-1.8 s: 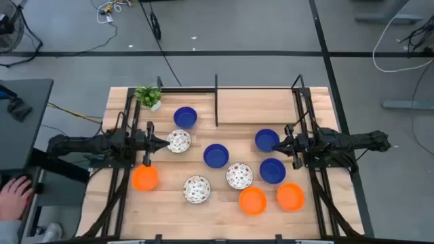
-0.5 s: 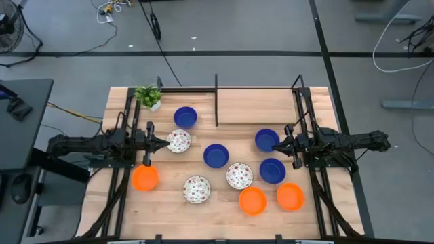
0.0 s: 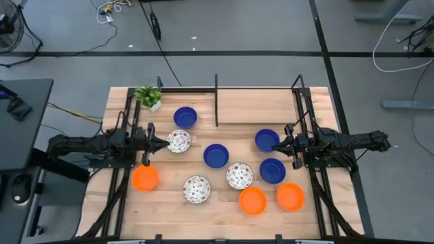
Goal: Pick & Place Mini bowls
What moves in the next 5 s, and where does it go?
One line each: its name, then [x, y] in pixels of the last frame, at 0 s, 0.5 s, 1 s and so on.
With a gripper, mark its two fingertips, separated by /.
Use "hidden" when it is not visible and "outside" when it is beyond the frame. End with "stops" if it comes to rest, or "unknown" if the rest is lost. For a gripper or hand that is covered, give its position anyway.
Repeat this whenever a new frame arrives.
blue bowl: [216, 156] [216, 156] [216, 156] [216, 156] [215, 150] [216, 146] [234, 127] [247, 98] [240, 96] hidden hidden
robot's left gripper: [170, 143]/[170, 144] [165, 151]/[165, 151] [193, 164]/[193, 165] [217, 162]/[215, 172] [218, 159]/[218, 165] [218, 156]/[218, 159] [234, 149]/[234, 149] [249, 109]/[249, 109] [243, 105]/[243, 106] [239, 105]/[239, 105] [236, 106]/[236, 107]

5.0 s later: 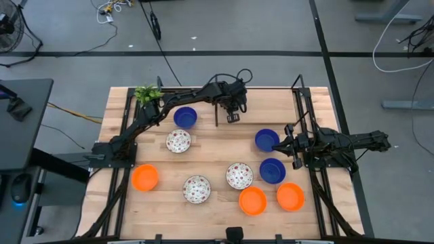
robot's left gripper: [236, 106]/[236, 107] [238, 100]/[239, 107] [248, 119]/[247, 128] [236, 144]/[235, 150] [211, 147]/[210, 152] [203, 162]/[203, 167] [202, 150]/[203, 155] stops
robot's right gripper: [272, 148]/[272, 147] [272, 148]/[272, 147] [272, 148]/[272, 147] [272, 148]/[272, 147] [272, 148]/[272, 147] [282, 146]/[282, 145] [264, 153]/[264, 152] [231, 180]/[230, 177] [235, 191]/[235, 181] [234, 190]/[234, 184] [234, 187]/[234, 186]

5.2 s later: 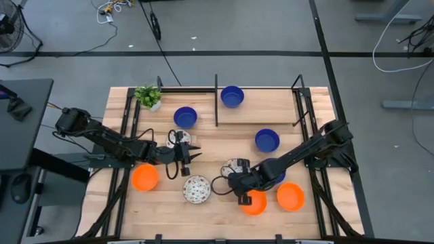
white floral bowl: [235, 171] [258, 130] [277, 97] hidden hidden hidden [285, 93] stops
robot's right gripper: [234, 184]/[234, 183] [249, 135]/[249, 135] [271, 104]/[271, 104] [276, 102]/[276, 102] [277, 101]/[278, 100] [272, 103]/[276, 98] [258, 163]/[258, 159] [283, 209]/[283, 205] [285, 221]/[285, 212] [290, 219]/[290, 211] [290, 210]/[290, 200]

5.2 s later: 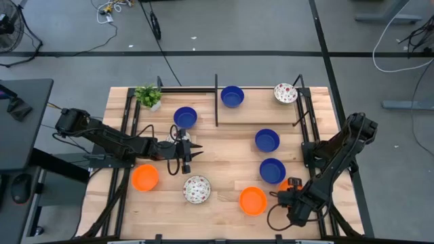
orange bowl: [292, 193] [290, 194] [264, 173] [261, 134] [258, 95] stops
robot's right gripper: [288, 209]/[288, 201] [292, 209]/[292, 208] [266, 187]/[266, 187] [253, 121]/[253, 121] [256, 108]/[256, 108] [257, 105]/[257, 104] [256, 106]/[257, 103] [253, 110]/[255, 105] [252, 170]/[252, 166] [269, 189]/[268, 182] [274, 184]/[272, 176]

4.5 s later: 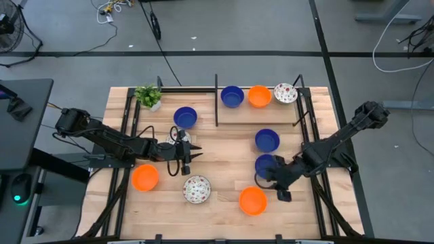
blue bowl: [267, 167] [267, 167] [267, 167] [254, 149] [240, 131] [233, 90] [233, 93] stops
robot's right gripper: [269, 189]/[268, 182] [274, 184]/[272, 176] [271, 181]/[271, 178] [269, 183]/[269, 183] [242, 143]/[242, 143] [233, 103]/[233, 102] [234, 104]/[234, 103] [234, 104]/[234, 103] [233, 105]/[233, 100] [239, 116]/[240, 111] [252, 177]/[252, 177]

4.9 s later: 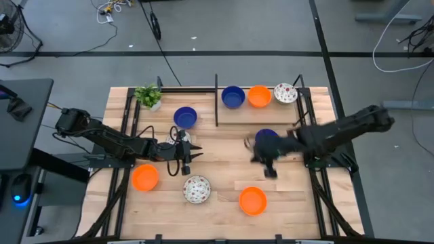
orange bowl: [253, 201] [253, 201] [253, 201] [253, 201] [247, 192] [247, 161] [255, 99] [259, 90] [259, 93] stops
robot's left gripper: [203, 149]/[203, 153] [203, 148]/[203, 153] [203, 148]/[204, 153] [203, 152]/[203, 157] [202, 159]/[202, 164] [200, 167]/[200, 172] [198, 172]/[198, 177] [195, 171]/[195, 176] [194, 168]/[195, 173] [197, 172]/[197, 175] [165, 188]/[165, 189]
robot's right gripper: [251, 162]/[251, 161] [255, 207]/[254, 205] [246, 227]/[242, 214] [256, 221]/[254, 210] [256, 214]/[255, 214] [242, 167]/[242, 167] [250, 99]/[250, 99] [257, 101]/[257, 101] [256, 102]/[256, 99] [239, 137]/[239, 131] [240, 163]/[239, 160]

